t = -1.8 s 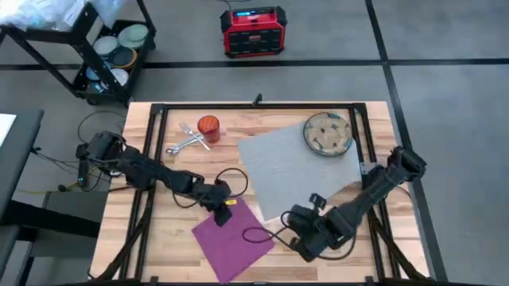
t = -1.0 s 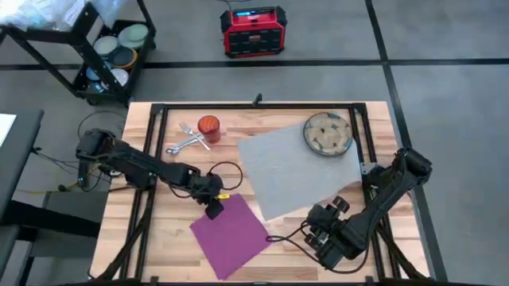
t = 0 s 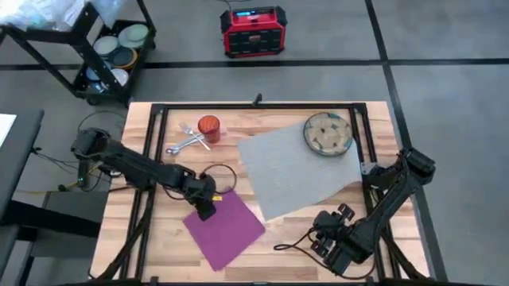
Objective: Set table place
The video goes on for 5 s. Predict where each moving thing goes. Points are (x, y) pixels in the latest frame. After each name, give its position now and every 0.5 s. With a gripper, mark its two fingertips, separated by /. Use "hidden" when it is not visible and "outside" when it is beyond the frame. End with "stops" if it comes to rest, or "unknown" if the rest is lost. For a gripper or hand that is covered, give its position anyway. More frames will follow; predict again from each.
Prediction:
purple napkin: (224, 229) (230, 231) (239, 243) (241, 245) (241, 245) (241, 246) (242, 246) (242, 246) (245, 244) (255, 234) (253, 233)
left gripper: (204, 207)/(207, 203) (218, 222)/(221, 219) (237, 245)/(240, 242) (233, 240)/(241, 233) (220, 233)/(230, 225) (216, 253)/(226, 244) (223, 254)/(232, 247) (231, 255)/(238, 249) (242, 252)/(247, 247) (263, 234)/(266, 230) (246, 250)/(253, 245)
right gripper: (317, 244)/(313, 236) (318, 244)/(315, 236) (315, 247)/(312, 239) (299, 243)/(296, 234) (284, 238)/(280, 229) (282, 237)/(277, 229) (278, 241)/(274, 234) (274, 244)/(271, 238) (271, 246)/(268, 241) (270, 238)/(268, 234) (268, 231)/(266, 227)

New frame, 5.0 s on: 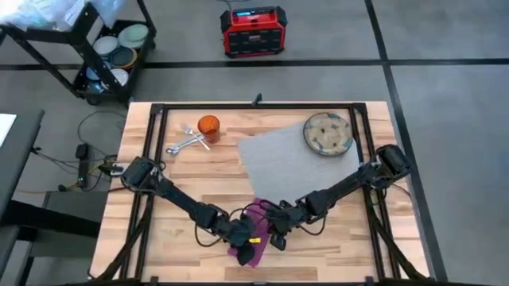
purple napkin: (253, 233) (267, 202) (273, 190) (273, 191) (273, 191) (265, 203) (252, 221) (244, 230) stops
left gripper: (246, 250)/(253, 245) (246, 250)/(253, 245) (257, 229)/(264, 222) (265, 212)/(270, 207) (261, 224)/(264, 221) (249, 223)/(252, 220) (235, 235)/(238, 232) (230, 248)/(234, 244) (231, 256)/(237, 252) (232, 264)/(239, 259) (231, 263)/(238, 258)
right gripper: (268, 231)/(266, 227) (273, 219)/(270, 215) (275, 214)/(273, 210) (283, 207)/(280, 199) (285, 213)/(282, 206) (282, 210)/(280, 202) (278, 210)/(275, 202) (274, 212)/(271, 204) (272, 213)/(269, 206) stops

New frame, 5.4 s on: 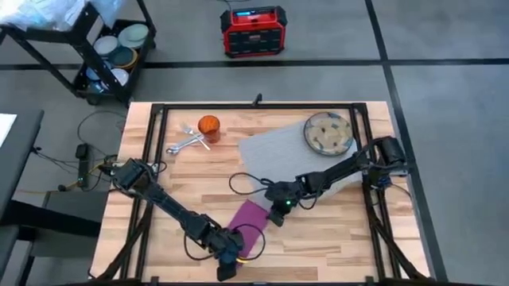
purple napkin: (243, 232) (241, 235) (239, 236) (207, 242) (181, 218) stops
grey placemat: (298, 164) (298, 164) (298, 164) (298, 164) (298, 164) (298, 165) (291, 172) (277, 191) stops
patterned ceramic plate: (328, 134) (328, 134) (328, 134) (328, 134) (328, 134) (327, 135) (320, 145) (306, 164) stops
left gripper: (231, 262)/(238, 257) (238, 234)/(245, 228) (235, 222)/(239, 218) (207, 228)/(210, 225) (181, 206)/(185, 203) (188, 204)/(195, 198) (211, 192)/(214, 188) (221, 180)/(223, 176) (244, 174)/(247, 170) (272, 164)/(274, 160) (283, 164)/(287, 157)
right gripper: (268, 211)/(265, 204) (274, 214)/(270, 207) (278, 219)/(274, 211) (278, 219)/(274, 211) (281, 216)/(278, 208) (295, 189)/(293, 185) (285, 191)/(283, 187) (270, 207)/(267, 203) (270, 191)/(266, 184) (301, 168)/(297, 162) (308, 161)/(304, 155)

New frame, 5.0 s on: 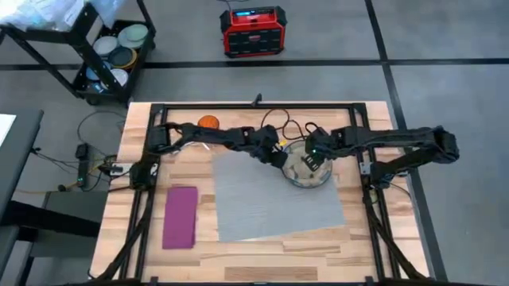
grey placemat: (277, 191) (279, 191) (268, 194) (260, 198) (258, 199) (258, 199) (258, 200) (255, 201) (254, 203) stops
patterned ceramic plate: (307, 164) (311, 163) (301, 173) (282, 188) (271, 194) (270, 192) (268, 191) (265, 193) (259, 197) (240, 199) (227, 201)
left gripper: (283, 164)/(287, 157) (288, 164)/(291, 159) (282, 163)/(286, 159) (263, 172)/(268, 168) (250, 181)/(254, 176) (245, 185)/(248, 178) (242, 187)/(245, 180) (242, 187)/(245, 184) (237, 190)/(239, 187) (218, 191)/(222, 188) (207, 190)/(210, 187)
right gripper: (308, 161)/(304, 155) (309, 162)/(305, 156) (314, 159)/(310, 153) (317, 156)/(312, 150) (313, 163)/(308, 157) (306, 177)/(302, 172) (298, 190)/(294, 186) (288, 193)/(286, 189) (284, 192)/(281, 188) (267, 196)/(264, 192) (256, 200)/(254, 196)

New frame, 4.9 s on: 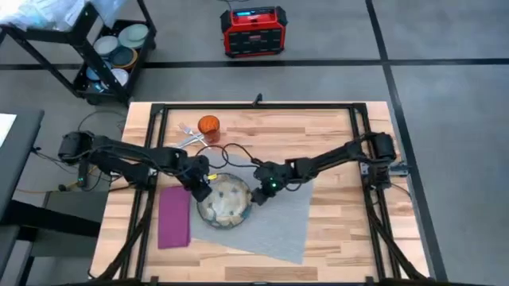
grey placemat: (251, 206) (261, 203) (269, 198) (269, 188) stops
patterned ceramic plate: (224, 201) (238, 200) (248, 198) (247, 193) stops
orange cup: (209, 129) (209, 129) (209, 129) (209, 129) (209, 129) (209, 129) (209, 129) (216, 128) (249, 123) (271, 131) (273, 146)
left gripper: (204, 191)/(208, 188) (218, 185)/(221, 181) (231, 180)/(233, 175) (231, 172)/(235, 166) (215, 146)/(226, 139) (221, 134)/(236, 126) (218, 134)/(233, 126) (220, 133)/(236, 126) (247, 127)/(262, 121) (264, 133)/(279, 128) (265, 148)/(281, 144)
right gripper: (253, 199)/(251, 195) (268, 202)/(266, 197) (278, 195)/(275, 190) (268, 158)/(264, 152) (274, 134)/(269, 127) (292, 120)/(284, 115) (301, 114)/(293, 108) (310, 109)/(302, 103) (317, 108)/(310, 101) (321, 109)/(314, 101) (315, 114)/(309, 107)

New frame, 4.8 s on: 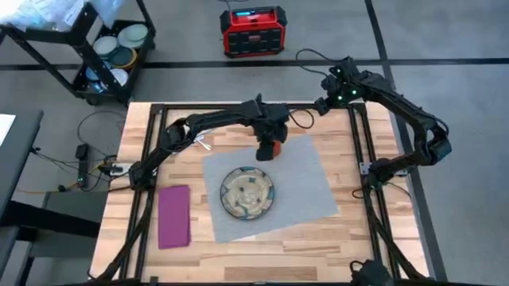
orange cup: (272, 145) (274, 147) (274, 147) (274, 147) (280, 145) (299, 134) (318, 124) (322, 122) stops
left gripper: (266, 147)/(280, 143) (265, 149)/(282, 145) (254, 142)/(275, 138) (237, 130)/(257, 126) (233, 132)/(252, 130) (233, 132)/(252, 130) (232, 132)/(251, 130) (227, 134)/(247, 132) (213, 135)/(230, 131) (202, 136)/(214, 127) (209, 146)/(220, 140)
right gripper: (321, 110)/(314, 102) (308, 119)/(301, 113) (301, 129)/(293, 122) (289, 140)/(283, 133) (286, 144)/(281, 138) (304, 132)/(299, 126) (322, 120)/(317, 114) (325, 115)/(318, 108) (317, 127)/(310, 120) (306, 137)/(299, 130) (308, 148)/(300, 141)

